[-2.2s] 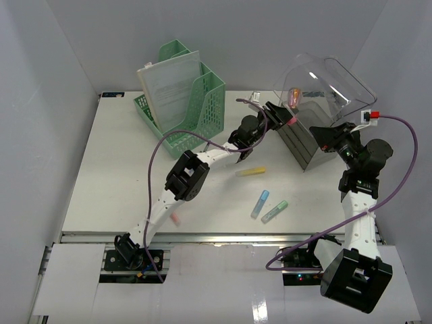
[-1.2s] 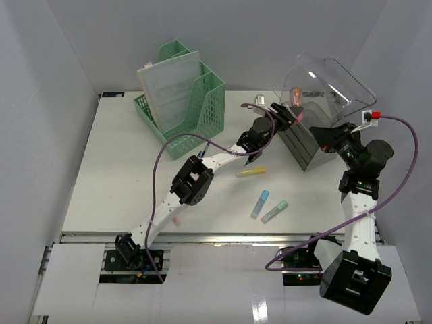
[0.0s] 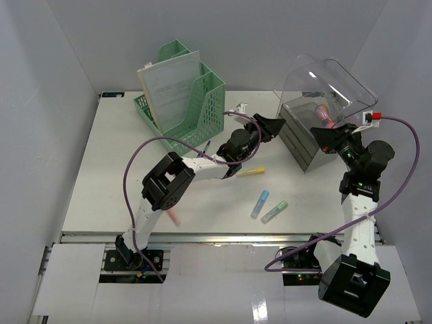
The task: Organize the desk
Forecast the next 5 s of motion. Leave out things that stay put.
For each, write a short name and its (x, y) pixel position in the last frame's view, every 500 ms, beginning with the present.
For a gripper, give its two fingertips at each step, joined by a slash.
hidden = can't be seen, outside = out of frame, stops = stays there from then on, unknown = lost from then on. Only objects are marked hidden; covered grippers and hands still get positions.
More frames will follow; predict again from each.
clear organizer lid: (321, 91) (321, 92) (320, 94) (318, 99) (315, 107) stops
smoky middle drawer: (310, 134) (310, 134) (310, 134) (310, 135) (310, 135) (310, 135) (310, 135) (310, 135) (305, 138) (296, 142) (294, 144)
robot's left gripper: (279, 122)/(284, 120) (282, 120)/(288, 118) (284, 118)/(290, 116) (280, 121)/(286, 119) (273, 131)/(276, 129) (280, 130)/(284, 127) (287, 132)/(290, 129) (290, 132)/(290, 131) (278, 139)/(278, 139) (266, 148)/(272, 142) (254, 145)/(264, 143)
robot's right gripper: (313, 127)/(313, 127) (313, 129)/(313, 129) (313, 131)/(313, 131) (312, 139)/(334, 138) (304, 155)/(326, 147) (296, 163)/(313, 151) (296, 163)/(314, 151) (297, 163)/(314, 151) (297, 163)/(315, 150) (294, 167)/(310, 152) (284, 185)/(289, 162)

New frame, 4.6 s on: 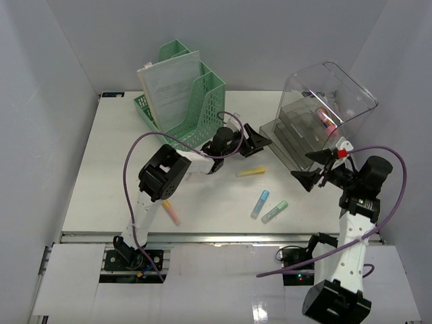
blue highlighter: (260, 204) (260, 204) (260, 204) hidden hidden (250, 161) (279, 142) (283, 149) hidden hidden hidden
orange highlighter: (171, 212) (171, 212) (171, 212) (171, 212) (171, 212) (171, 212) (171, 212) (171, 212) (171, 212) (176, 213) (202, 198)
robot's left gripper: (262, 147)/(270, 141) (248, 151)/(259, 150) (210, 172)/(224, 176) (175, 173)/(193, 177) (164, 188)/(181, 185) (150, 207)/(167, 196) (150, 210)/(166, 198) (152, 214)/(168, 202) (158, 217)/(173, 209) (170, 211)/(176, 208) (197, 200)/(202, 197)
robot's right gripper: (292, 170)/(305, 154) (280, 201)/(280, 177) (263, 216)/(253, 202) (260, 209)/(252, 199) (252, 198)/(250, 194) (244, 158)/(246, 153) (278, 137)/(282, 134) (265, 146)/(279, 133) (257, 167)/(264, 150) (257, 169)/(263, 151) (260, 169)/(267, 152)

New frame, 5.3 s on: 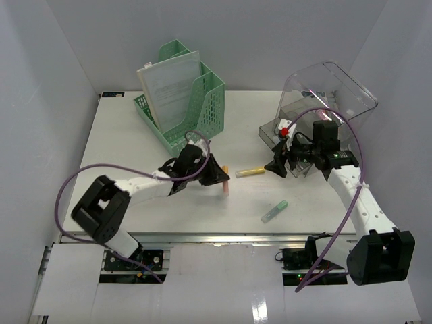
orange highlighter: (225, 180) (265, 144) (288, 137) (293, 142) (293, 142) (293, 142) (293, 142) hidden hidden hidden hidden
robot's left gripper: (225, 179)/(229, 177) (270, 133)/(273, 130) (281, 133)/(285, 129) (277, 135)/(286, 129) (234, 140)/(247, 145) (193, 160)/(210, 175) (184, 164)/(202, 177) stops
robot's right gripper: (264, 167)/(272, 150) (279, 161)/(291, 144) (283, 158)/(297, 143) (281, 163)/(294, 146) (276, 202)/(274, 179) (275, 223)/(264, 206) (273, 219)/(270, 213) (264, 188)/(263, 182) (277, 143)/(280, 139) (276, 144)/(287, 133) (257, 177)/(255, 160)

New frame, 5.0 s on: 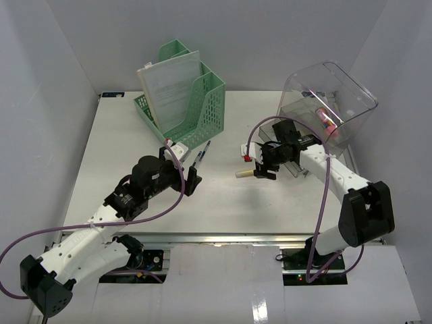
smoky middle drawer: (294, 144) (294, 144) (294, 144) (294, 144) (294, 144) (294, 144) (294, 144) (295, 143) (302, 139) (306, 137) (310, 135)
yellow highlighter: (250, 172) (250, 172) (250, 172) (250, 173) (266, 138) hidden hidden hidden hidden hidden hidden
robot's left gripper: (183, 164)/(201, 178) (182, 164)/(201, 177) (182, 164)/(201, 177) (182, 163)/(200, 177) (182, 163)/(200, 177) (182, 164)/(200, 177) (182, 163)/(200, 177) (182, 163)/(200, 177) (193, 166)/(209, 180) (208, 168)/(221, 180) (207, 171)/(221, 183)
robot's right gripper: (257, 177)/(255, 160) (252, 175)/(249, 160) (249, 179)/(248, 168) (248, 174)/(248, 170) (256, 140)/(258, 136) (276, 137)/(287, 128) (255, 150)/(255, 148) (269, 150)/(273, 147) (280, 139)/(293, 130) (270, 142)/(274, 137) (280, 152)/(287, 146)

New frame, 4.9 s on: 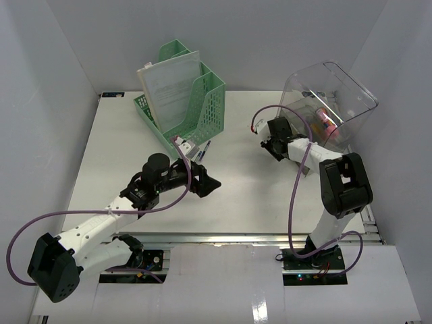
smoky bottom drawer: (306, 142) (306, 142) (306, 142) (306, 142) (307, 141) (306, 142) (298, 146) (290, 151) stops
robot's left gripper: (207, 171)/(220, 183) (217, 174)/(228, 184) (248, 165)/(254, 164) (276, 150)/(280, 147) (285, 145)/(288, 142) (290, 140)/(290, 140) (272, 149)/(272, 149) (262, 155)/(272, 151) (229, 152)/(237, 154) (198, 153)/(209, 160) (201, 147)/(211, 154)
robot's right gripper: (279, 154)/(283, 150) (275, 152)/(283, 144) (283, 145)/(287, 140) (291, 145)/(297, 139) (291, 145)/(297, 139) (291, 145)/(297, 139) (291, 146)/(297, 140) (289, 150)/(295, 143) stops

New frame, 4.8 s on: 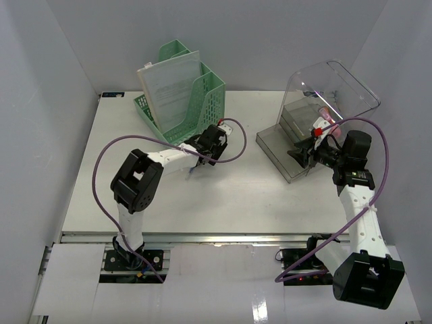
dark blue pen: hidden hidden (206, 156) (209, 159) (225, 162) (259, 150) (277, 145) (276, 146) hidden hidden (276, 148)
robot's left gripper: (200, 149)/(210, 156) (204, 144)/(212, 150) (205, 148)/(211, 152) (211, 153)/(212, 153) (229, 163)/(229, 163) (264, 140)/(264, 140) (279, 132)/(280, 130) (273, 138)/(278, 134) (206, 126)/(225, 133) (133, 158)/(159, 163) (121, 162)/(148, 164)
robot's right gripper: (288, 151)/(294, 144) (288, 151)/(294, 144) (288, 151)/(294, 144) (288, 151)/(294, 144) (288, 151)/(294, 144) (293, 149)/(300, 142) (297, 146)/(304, 141) (295, 149)/(302, 142) (253, 166)/(258, 154) (191, 176)/(201, 164) (187, 167)/(201, 161)

